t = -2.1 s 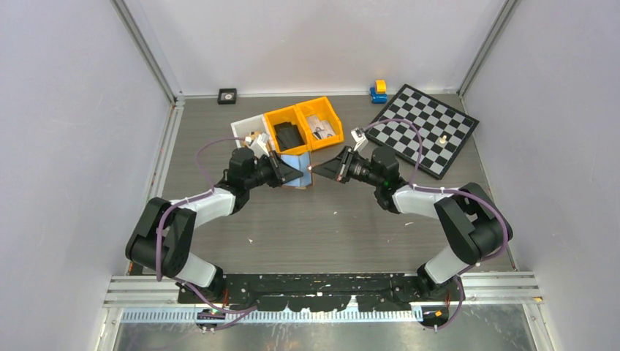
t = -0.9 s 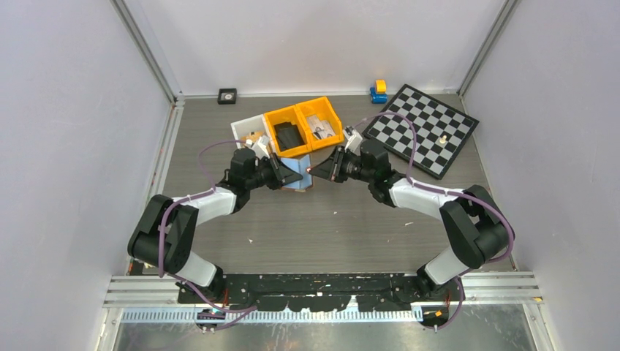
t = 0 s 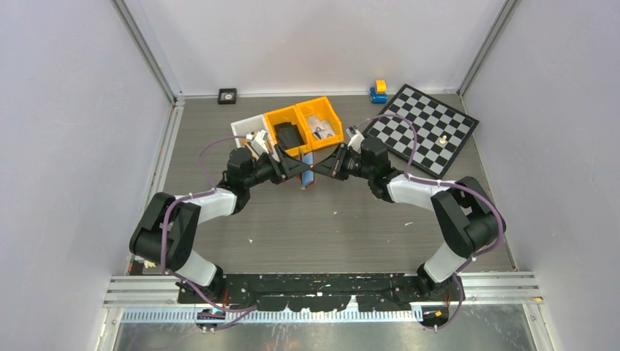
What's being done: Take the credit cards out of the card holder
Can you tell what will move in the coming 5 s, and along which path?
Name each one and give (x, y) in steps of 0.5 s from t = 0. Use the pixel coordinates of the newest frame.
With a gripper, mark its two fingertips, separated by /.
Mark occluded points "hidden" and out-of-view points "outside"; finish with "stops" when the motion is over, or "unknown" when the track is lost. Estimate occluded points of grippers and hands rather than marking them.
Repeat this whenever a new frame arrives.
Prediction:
robot's left gripper: (301, 171)/(310, 166) (306, 175)/(315, 169) (306, 176)/(314, 171) (309, 179)/(317, 173) (310, 175)/(312, 174) (308, 174)/(314, 168) (310, 177)/(318, 170) stops

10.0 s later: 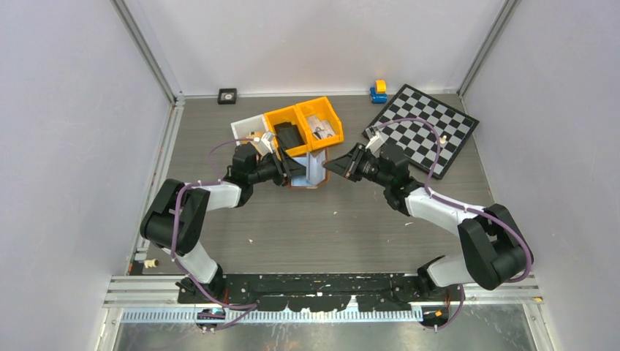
white card with black stripe: (309, 168) (313, 166) (311, 166) (306, 166) (307, 170) (309, 169) (313, 165) (316, 162) (320, 159) (319, 147) (319, 135)
robot's left gripper: (306, 175)/(310, 170) (304, 171)/(311, 164) (300, 171)/(307, 162) (301, 165)/(303, 161) (300, 170)/(300, 170) (302, 168)/(302, 168) (305, 163)/(305, 163) (305, 162)/(305, 161) (298, 161)/(298, 160) (289, 169)/(290, 169) (287, 173)/(288, 172)
robot's right gripper: (326, 165)/(327, 165) (329, 163)/(330, 163) (329, 162)/(329, 162) (328, 162)/(329, 162) (336, 165)/(343, 168) (319, 170)/(323, 171) (316, 169)/(317, 169) (321, 165)/(321, 165) (324, 163)/(324, 163) (337, 152)/(337, 152) (328, 131)/(328, 131)

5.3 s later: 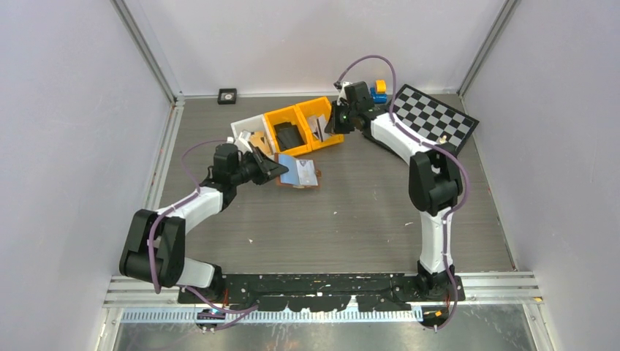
brown card holder with blue sleeves: (297, 172) (301, 175) (303, 175) (308, 169) (314, 162) (315, 161) (315, 165) (313, 166) (312, 166) (312, 161) (311, 159)
white patterned card: (307, 173) (311, 177) (312, 177) (318, 170) (326, 162) (326, 160) (325, 163) (324, 164) (322, 165) (323, 162) (324, 159)
robot's left gripper: (286, 170)/(287, 169) (291, 174)/(292, 173) (291, 174)/(292, 173) (299, 167)/(299, 166) (302, 160)/(302, 160) (303, 161)/(303, 160) (303, 167)/(303, 167) (304, 170)/(304, 169) (303, 169)/(303, 169) (303, 159)/(303, 158) (302, 157)/(302, 156)
robot's right gripper: (326, 132)/(326, 132) (319, 120)/(319, 120) (328, 138)/(346, 139) (331, 174)/(350, 177) (329, 167)/(340, 170) (334, 164)/(334, 164) (332, 164)/(335, 164) (331, 165)/(333, 165) (328, 164)/(333, 166) (326, 166)/(336, 171) (326, 165)/(331, 168)

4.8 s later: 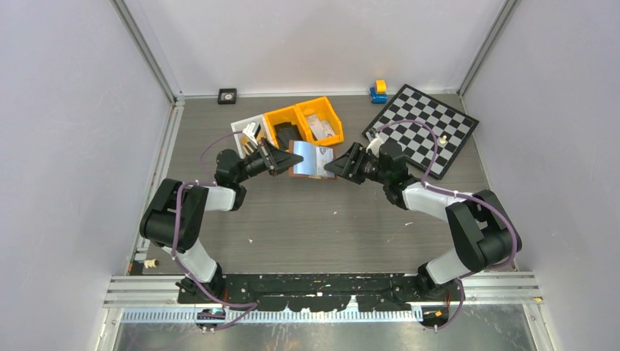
robot's left gripper: (303, 158)/(303, 157) (301, 156)/(301, 156) (296, 160)/(296, 158) (282, 161)/(288, 157) (305, 175)/(306, 174) (312, 174)/(316, 173) (314, 169)/(316, 167) (312, 168)/(314, 166) (310, 165)/(310, 165) stops
robot's right gripper: (325, 167)/(335, 172) (328, 164)/(329, 164) (330, 162)/(330, 162) (333, 166)/(333, 166) (332, 167)/(333, 167) (330, 165)/(330, 165) (328, 162)/(328, 162) (327, 163)/(327, 163) stops

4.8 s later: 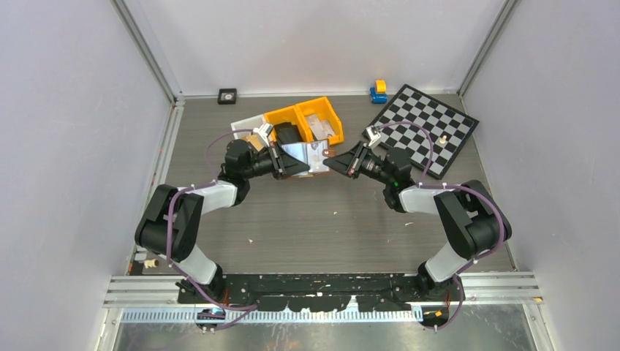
brown card holder with blue sleeves: (307, 158) (309, 159) (310, 160) (310, 159) (310, 157) (326, 157) (340, 168) (340, 169) (340, 169) (339, 165) (338, 164)
white patterned card: (317, 156) (316, 157) (316, 158) (315, 156) (313, 155) (307, 159) (309, 153) (323, 131) (325, 116) (321, 126) (321, 126)
robot's left gripper: (309, 167)/(309, 166) (308, 169)/(308, 169) (307, 170)/(308, 168) (309, 168)/(310, 164) (309, 163)/(309, 163) (302, 167)/(302, 167) (305, 160)/(305, 160) (322, 138)/(322, 138) (323, 120)/(324, 120) (308, 130)/(318, 123) (264, 172)/(285, 162)
robot's right gripper: (323, 162)/(324, 162) (327, 163)/(327, 163) (327, 162)/(327, 162) (325, 161)/(325, 161) (325, 160)/(325, 160) (342, 160)/(342, 160) (352, 170)/(352, 170) (353, 171)/(353, 171) (353, 170)/(353, 170) stops

